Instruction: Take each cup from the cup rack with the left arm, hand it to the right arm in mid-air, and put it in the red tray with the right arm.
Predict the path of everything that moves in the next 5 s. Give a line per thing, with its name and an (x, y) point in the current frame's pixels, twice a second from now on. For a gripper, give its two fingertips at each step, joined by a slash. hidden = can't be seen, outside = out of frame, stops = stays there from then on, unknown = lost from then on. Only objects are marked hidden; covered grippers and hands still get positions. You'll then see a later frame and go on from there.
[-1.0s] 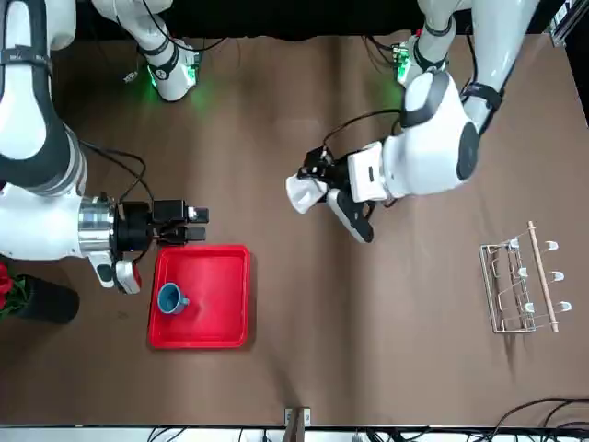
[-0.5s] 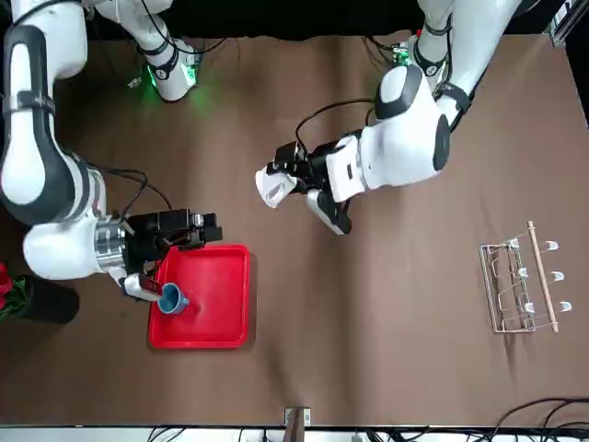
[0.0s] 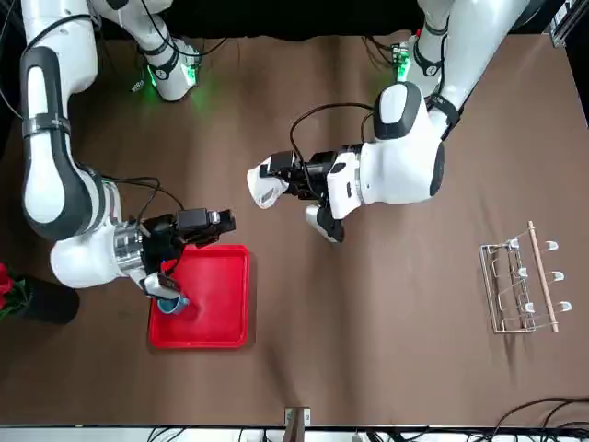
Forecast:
white cup: (265, 184) (265, 189) (266, 195) (266, 196) (266, 196) (263, 199) (254, 219) (243, 256) (231, 281) (217, 296) (204, 310)
left gripper: (230, 215)/(235, 225) (243, 208)/(245, 215) (251, 205)/(250, 210) (256, 203)/(253, 206) (258, 203)/(256, 205) (257, 206)/(254, 209) (248, 224)/(245, 226) (241, 254)/(237, 257) (233, 275)/(228, 278) (221, 288)/(215, 292) (209, 301)/(202, 305)
right gripper: (260, 170)/(268, 184) (260, 176)/(267, 188) (261, 183)/(267, 194) (262, 186)/(267, 195) (262, 186)/(267, 195) (267, 190)/(275, 204) (291, 212)/(306, 227) (353, 244)/(366, 250) (420, 254)/(428, 249) (470, 247)/(474, 237) (489, 237)/(491, 226)

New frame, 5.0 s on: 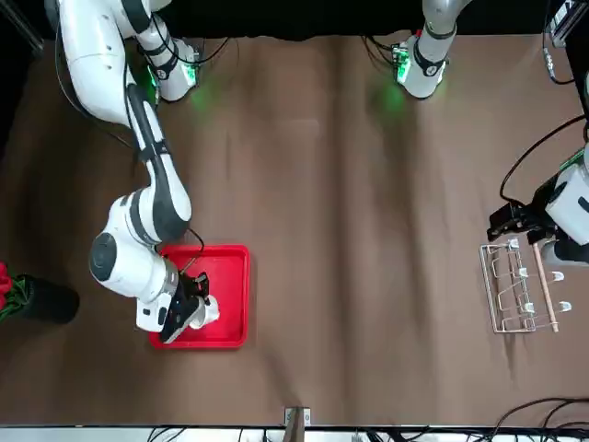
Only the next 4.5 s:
left gripper: (209, 301)/(202, 305) (210, 300)/(204, 305) (211, 298)/(205, 302) (212, 294)/(206, 299) (214, 288)/(204, 298) (191, 272)/(180, 282) (150, 251)/(141, 255) (109, 231)/(101, 228) (89, 203)/(83, 197) (84, 186)/(78, 179)
right gripper: (489, 237)/(491, 226) (497, 220)/(496, 208) (489, 200)/(487, 188) (479, 184)/(478, 173) (476, 180)/(475, 169) (477, 180)/(475, 169) (478, 180)/(476, 169) (479, 180)/(477, 169) (483, 180)/(481, 169) (485, 180)/(483, 168)

